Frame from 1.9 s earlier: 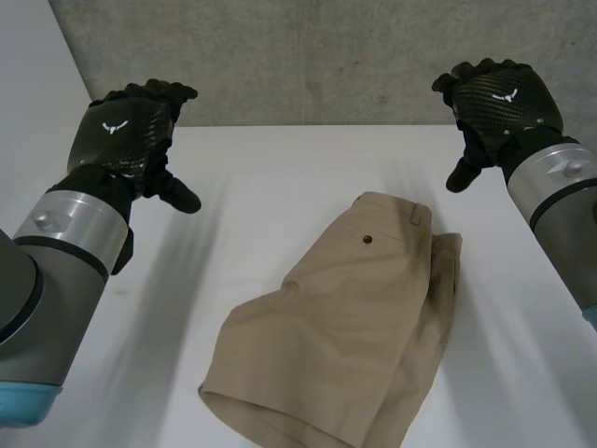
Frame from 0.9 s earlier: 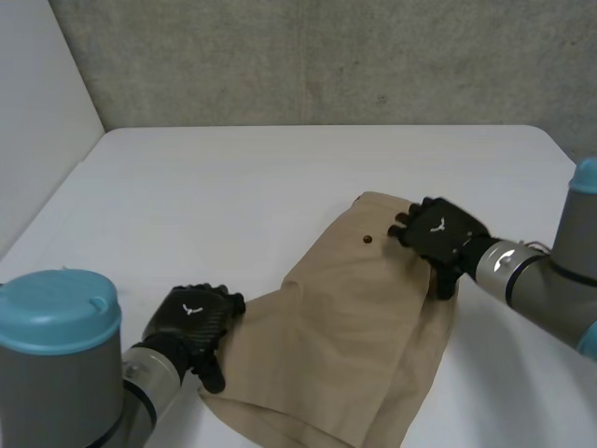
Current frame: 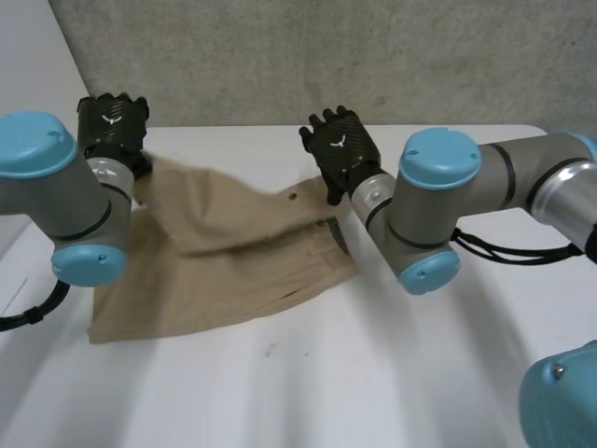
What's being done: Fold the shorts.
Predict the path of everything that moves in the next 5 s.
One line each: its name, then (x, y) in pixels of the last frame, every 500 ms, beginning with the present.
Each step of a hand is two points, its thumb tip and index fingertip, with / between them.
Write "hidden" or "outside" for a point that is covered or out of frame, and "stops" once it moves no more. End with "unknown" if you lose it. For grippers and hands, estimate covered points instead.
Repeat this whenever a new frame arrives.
khaki shorts: (211, 256) (222, 259) (222, 259) (224, 255) (247, 227) (294, 203) (297, 183) (311, 232) (318, 271) stops
left robot hand: (145, 172)/(144, 105) (142, 250)/(153, 177) (131, 336)/(151, 273) (132, 339)/(147, 299) (130, 225)/(142, 194) (149, 148)/(161, 108) (173, 165)/(186, 128) (172, 290)/(188, 259) (185, 319)/(210, 265) (216, 230)/(242, 169) (233, 227)/(254, 191)
right robot hand: (333, 202)/(304, 133) (365, 287)/(325, 223) (343, 297)/(312, 253) (336, 262)/(319, 238) (390, 192)/(375, 164) (441, 146)/(424, 112) (433, 159)/(418, 128) (458, 263)/(431, 231) (472, 326)/(438, 290) (469, 328)/(436, 291) (471, 334)/(437, 296)

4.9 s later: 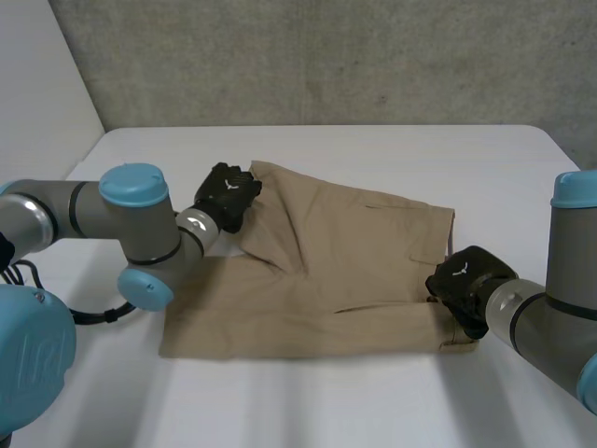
khaki shorts: (317, 273) (316, 271) (315, 269) (314, 268) (314, 269) (314, 270) (343, 288) (356, 247) (348, 245) (343, 243) (350, 245)
left robot hand: (235, 228)/(257, 190) (225, 225)/(243, 193) (214, 223)/(230, 195) (199, 248)/(220, 208) (187, 289)/(214, 237) (199, 315)/(217, 287) (162, 344)/(186, 315) (244, 199)/(264, 162) (242, 226)/(264, 163) (236, 255)/(259, 170) (217, 271)/(238, 185)
right robot hand: (471, 334)/(437, 297) (471, 332)/(437, 294) (470, 330)/(437, 292) (470, 330)/(435, 291) (470, 332)/(434, 291) (471, 333)/(433, 291) (522, 377)/(479, 340) (502, 244)/(482, 205) (482, 285)/(459, 227) (470, 311)/(447, 246) (468, 287)/(449, 255)

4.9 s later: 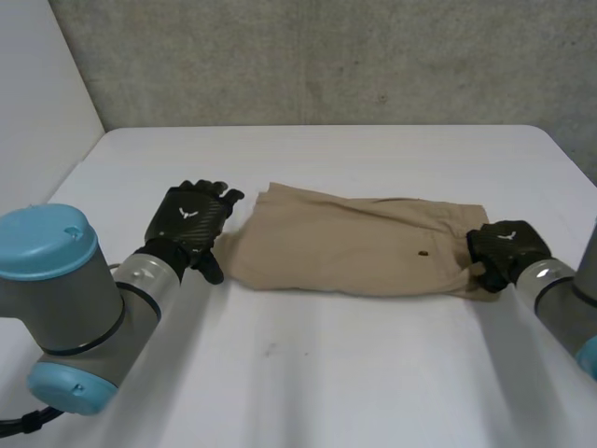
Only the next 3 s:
khaki shorts: (351, 244) (345, 250) (342, 254) (342, 254) (340, 255) (338, 258) (336, 261)
left robot hand: (218, 280)/(241, 195) (214, 236)/(228, 145) (252, 224)/(266, 141) (307, 259)/(327, 205) (298, 272)/(317, 235) (295, 265)/(320, 210) (292, 258)/(323, 186)
right robot hand: (489, 287)/(474, 258) (387, 287)/(347, 247) (361, 271)/(321, 213) (415, 254)/(396, 180) (411, 270)/(389, 199) (391, 279)/(371, 213) (371, 287)/(354, 228)

